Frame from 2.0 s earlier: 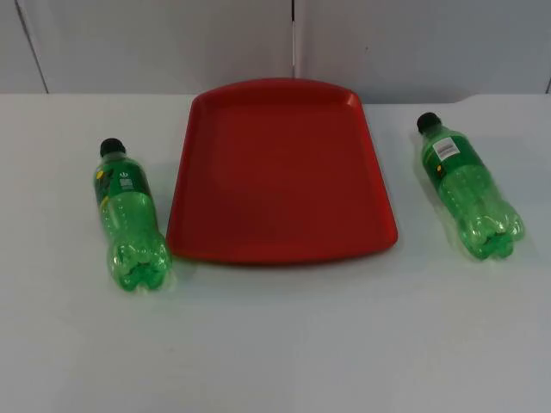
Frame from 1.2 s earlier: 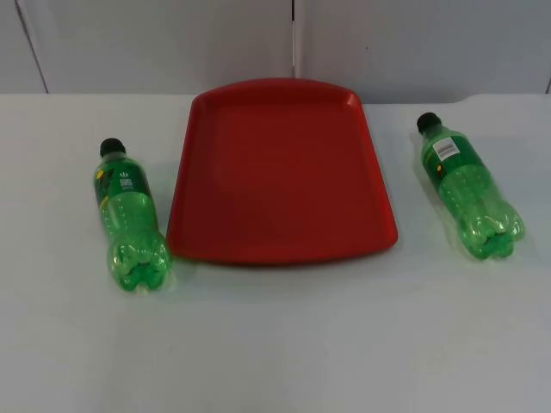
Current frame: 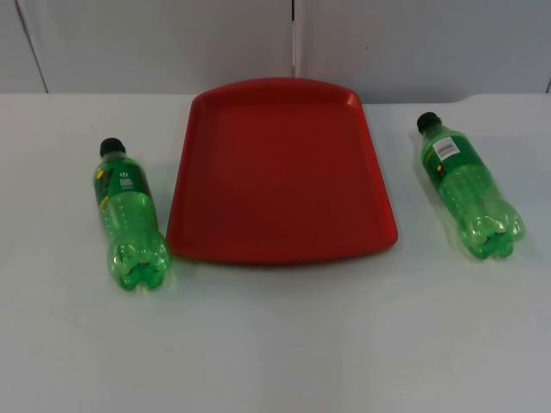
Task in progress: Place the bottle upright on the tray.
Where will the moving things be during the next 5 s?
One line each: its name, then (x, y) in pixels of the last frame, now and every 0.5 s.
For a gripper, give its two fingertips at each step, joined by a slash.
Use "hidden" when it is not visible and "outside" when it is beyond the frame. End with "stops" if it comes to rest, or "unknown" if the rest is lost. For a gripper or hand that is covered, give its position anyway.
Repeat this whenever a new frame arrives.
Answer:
robot's left gripper: outside outside outside (41, 59)/(134, 36) (64, 132)/(150, 118) (69, 160)/(147, 143) (82, 193)/(155, 175) (89, 219)/(159, 202) (93, 217)/(163, 201) (95, 213)/(164, 197) (99, 213)/(167, 197)

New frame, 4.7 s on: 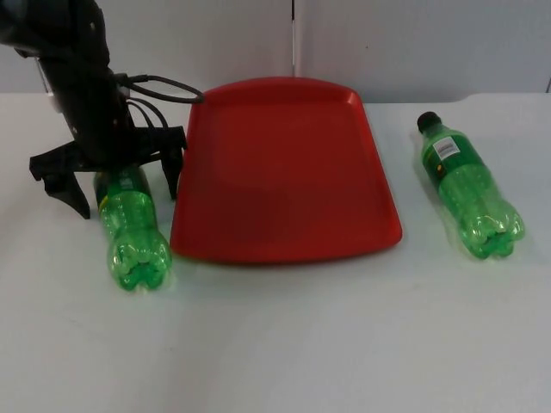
green plastic soda bottle: (130, 217) (123, 217) (119, 218) (121, 176) (150, 33) (197, 0) (247, 0) (271, 25) (275, 65) (280, 80) (286, 78)
robot's left gripper: (98, 210)/(167, 193) (99, 213)/(166, 199) (108, 212)/(146, 205) (115, 189)/(153, 180) outside outside outside outside (262, 24)/(297, 26) (261, 38)/(295, 40) (278, 38)/(312, 44)

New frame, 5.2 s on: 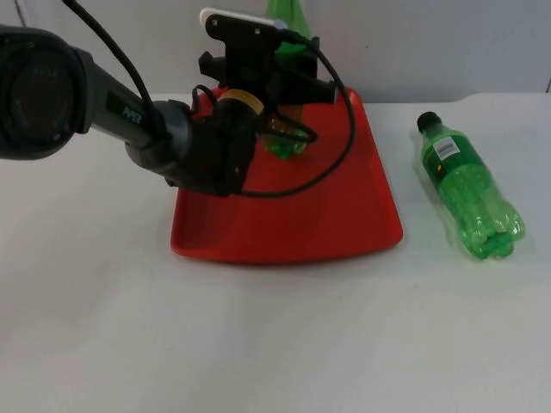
robot's left gripper: (277, 37)/(318, 45) (272, 38)/(324, 48) (268, 37)/(330, 49) (272, 40)/(333, 52) (266, 49)/(328, 57) (235, 55)/(302, 66) (203, 6)/(281, 17) outside outside outside outside/(141, 7)

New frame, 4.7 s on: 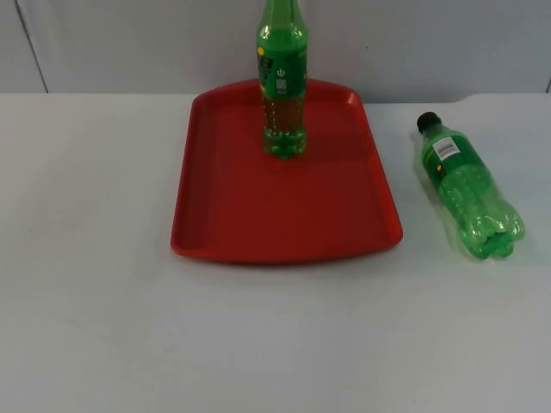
robot's left gripper: outside (3, 14)/(110, 41) outside/(6, 116) outside outside stops

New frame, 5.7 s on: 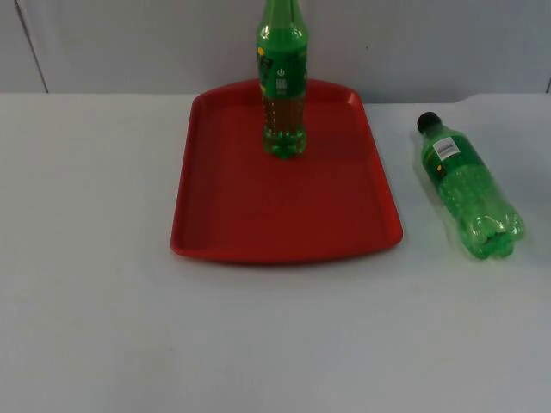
green plastic soda bottle: (468, 188) (468, 188) (468, 188) (468, 188) (468, 188) (468, 188) (468, 188) (469, 188) (470, 186) (469, 182) (499, 60)
robot's right gripper: outside outside (461, 97)/(535, 96) (434, 124)/(504, 123) (415, 153)/(479, 152) (407, 172)/(469, 171) (413, 172)/(476, 171) (415, 180)/(474, 179) (428, 180)/(463, 180) (429, 163)/(464, 163) (449, 34)/(487, 33)

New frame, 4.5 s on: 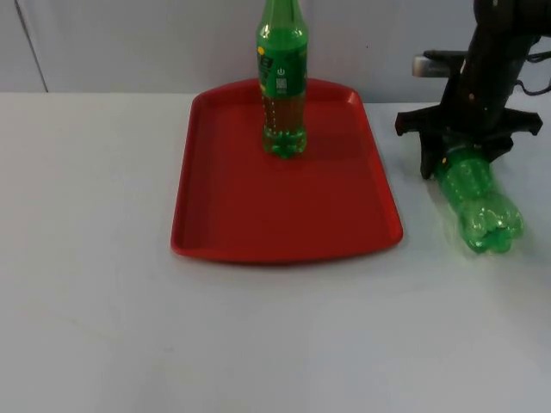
green plastic soda bottle: (469, 182) (499, 60) (527, 7) hidden hidden (489, 19) (421, 29) (346, 57) (306, 80) (275, 100) (244, 120)
robot's right gripper: (429, 163)/(464, 163) (449, 34)/(487, 33) outside outside outside outside outside outside (247, 9)/outside (218, 95)/(254, 77) (210, 103)/(246, 85)

